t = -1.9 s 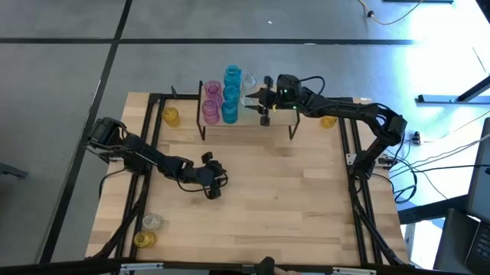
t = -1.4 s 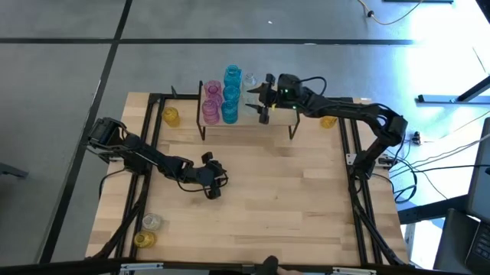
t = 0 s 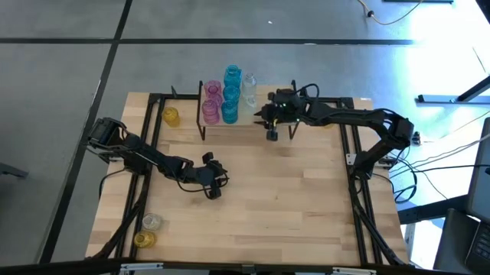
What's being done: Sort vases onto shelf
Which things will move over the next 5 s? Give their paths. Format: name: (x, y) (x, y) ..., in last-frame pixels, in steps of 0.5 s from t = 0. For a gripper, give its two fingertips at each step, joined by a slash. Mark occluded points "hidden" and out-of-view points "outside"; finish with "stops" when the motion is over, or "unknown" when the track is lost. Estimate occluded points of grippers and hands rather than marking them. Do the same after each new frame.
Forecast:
robot's left gripper: (228, 173)/(229, 178) (228, 173)/(229, 178) (228, 173)/(229, 178) (228, 173)/(229, 178) (228, 173)/(229, 178) (228, 172)/(229, 178) (228, 172)/(229, 178) (228, 172)/(229, 178) (230, 177)/(231, 183) (202, 184)/(204, 191) (175, 192)/(177, 199)
robot's right gripper: (255, 122)/(255, 116) (257, 114)/(258, 108) (259, 110)/(261, 104) (257, 105)/(259, 99) (258, 106)/(260, 101) (253, 114)/(254, 108) (255, 108)/(257, 102) (257, 110)/(259, 104) (262, 165)/(260, 159) (273, 195)/(270, 189) (272, 193)/(270, 187)

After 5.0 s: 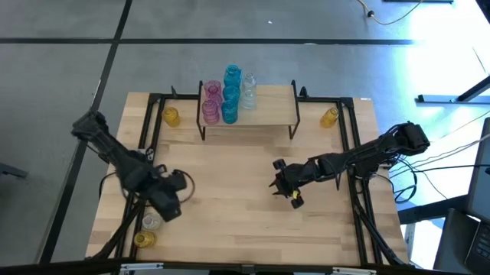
robot's left gripper: (175, 192)/(177, 199) (154, 205)/(158, 209) (146, 216)/(150, 221) (145, 215)/(149, 220) (146, 216)/(150, 221) (164, 210)/(164, 211) (195, 183)/(195, 185) (224, 175)/(224, 177) (231, 175)/(231, 181) (231, 174)/(231, 181) (220, 176)/(220, 184)
robot's right gripper: (272, 193)/(270, 187) (271, 192)/(269, 186) (273, 193)/(271, 187) (273, 193)/(271, 187) (273, 191)/(271, 185) (273, 191)/(271, 185) (274, 187)/(272, 181) (273, 177)/(272, 171) (275, 173)/(274, 167) (271, 176)/(270, 168) (263, 177)/(262, 165)

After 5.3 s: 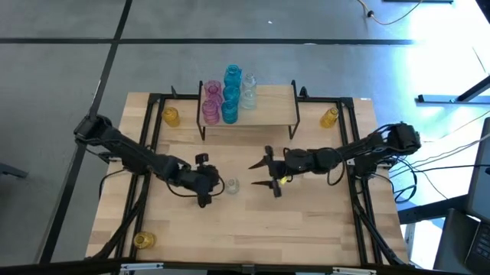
clear glass vase: (232, 186) (232, 186) (232, 186) (232, 186) (232, 186) (235, 182) (239, 175) (245, 147) (250, 112) stops
robot's right gripper: (251, 182)/(249, 169) (232, 186)/(231, 173) (229, 189)/(227, 177) (229, 188)/(227, 176) (228, 189)/(227, 180) (228, 188)/(227, 181) (234, 181)/(233, 175) (244, 144)/(245, 137) (246, 114)/(249, 107) stops

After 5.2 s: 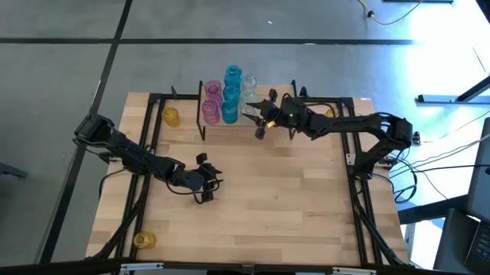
robot's right gripper: (244, 112)/(246, 105) (244, 111)/(246, 105) (244, 112)/(248, 102) (244, 107)/(249, 96) (266, 114)/(271, 102) (313, 126)/(320, 116) (329, 109)/(338, 102) (328, 116)/(337, 110) (326, 116)/(334, 111) (325, 119)/(333, 114) (329, 118)/(331, 117)

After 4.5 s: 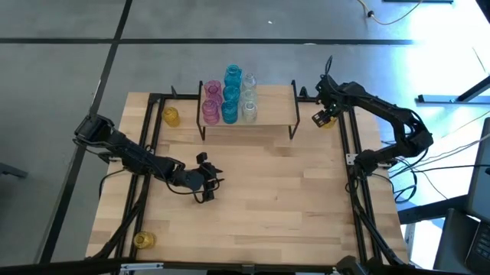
yellow glass vase: (329, 118) (330, 118) (329, 118) (323, 114) (318, 110) (303, 141) (292, 165) (289, 169) stops
robot's right gripper: (325, 119)/(333, 114) (329, 118)/(331, 117) (332, 116)/(332, 116) (330, 114)/(330, 114) (327, 110)/(327, 110) (320, 141)/(320, 141) (298, 163)/(298, 163) (292, 167)/(292, 167) (294, 171)/(294, 164) stops

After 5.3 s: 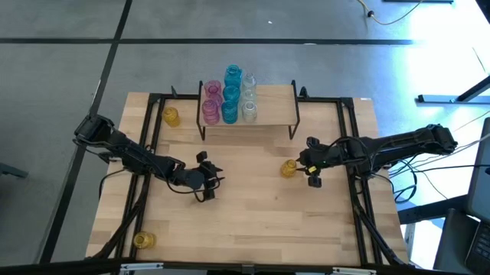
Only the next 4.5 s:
yellow glass vase: (289, 169) (289, 169) (289, 169) (289, 169) (289, 169) (289, 168) (289, 166) (289, 164) (284, 154) (280, 146)
robot's right gripper: (297, 169)/(297, 162) (294, 161)/(296, 153) (295, 163)/(296, 153) (293, 169)/(294, 155) (288, 173)/(291, 154) (285, 172)/(286, 158) (286, 167)/(287, 159) (286, 164)/(287, 157) (280, 160)/(282, 153) (277, 140)/(279, 133)

